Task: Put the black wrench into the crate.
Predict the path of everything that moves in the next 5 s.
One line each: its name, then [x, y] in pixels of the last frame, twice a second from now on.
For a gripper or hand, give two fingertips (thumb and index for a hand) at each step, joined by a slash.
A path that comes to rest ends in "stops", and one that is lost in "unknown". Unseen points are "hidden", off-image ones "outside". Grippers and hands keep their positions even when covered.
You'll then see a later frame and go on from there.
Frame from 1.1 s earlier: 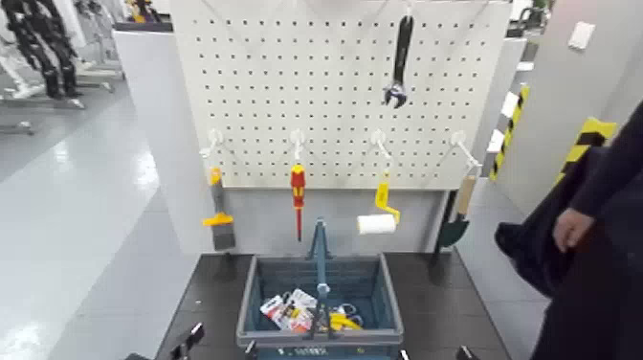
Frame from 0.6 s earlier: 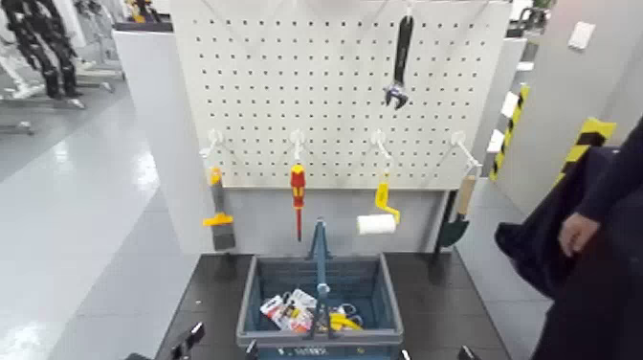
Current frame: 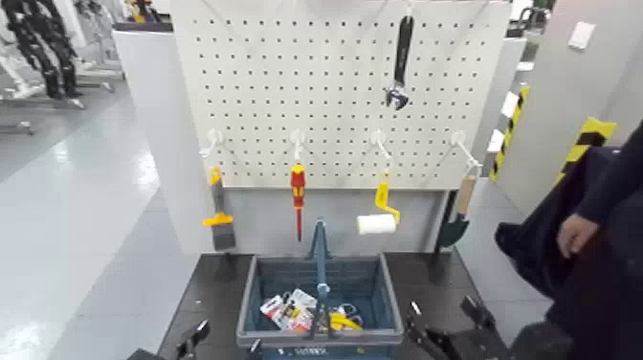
black adjustable wrench: [400, 62] [400, 62] [400, 62] [400, 62] [400, 62] [400, 62] [400, 62] [400, 62] [400, 62] [403, 57] [407, 49]
left gripper: [206, 323]/[258, 342] [210, 320]/[262, 340] [214, 317]/[265, 337] [219, 314]/[269, 335] [223, 311]/[274, 332] [228, 308]/[279, 329] [232, 305]/[281, 327] stops
right gripper: [413, 305]/[467, 300] [413, 254]/[464, 247] [414, 204]/[462, 194] [413, 155]/[458, 144] [407, 113]/[451, 101] [399, 86]/[439, 73] [392, 77]/[423, 64] [383, 75]/[403, 64] [381, 71]/[395, 65] [385, 65]/[397, 61] [389, 56]/[400, 53]

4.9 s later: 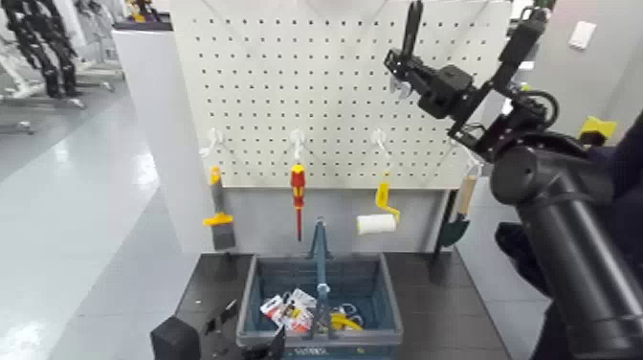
black adjustable wrench: [407, 50] [409, 42] [394, 88] [383, 168] [376, 228] [369, 263] [369, 284] [376, 322] stops
left gripper: [235, 302]/[283, 327] [236, 303]/[284, 329] [235, 303]/[283, 330] [232, 304]/[281, 330] [234, 304]/[282, 331] [235, 305]/[283, 331] [235, 305]/[283, 331] [235, 305]/[283, 331] [233, 305]/[281, 331] [230, 307]/[279, 332] [225, 311]/[274, 335]
right gripper: [389, 58]/[400, 55] [389, 47]/[400, 44] [374, 95]/[385, 91] [366, 173]/[377, 170] [361, 236]/[372, 233] [357, 268]/[368, 265] [354, 279]/[368, 275] [351, 284]/[377, 272] [361, 286]/[398, 273] [382, 297]/[433, 285] [397, 324]/[457, 316]
human hand on the right: outside outside [577, 247]/[568, 253] [577, 249]/[568, 255] [578, 249]/[570, 255] [578, 250]/[570, 256] [577, 250]/[569, 256] [574, 250]/[567, 256] [564, 257]/[557, 263] [557, 269]/[549, 276] [563, 265]/[557, 272]

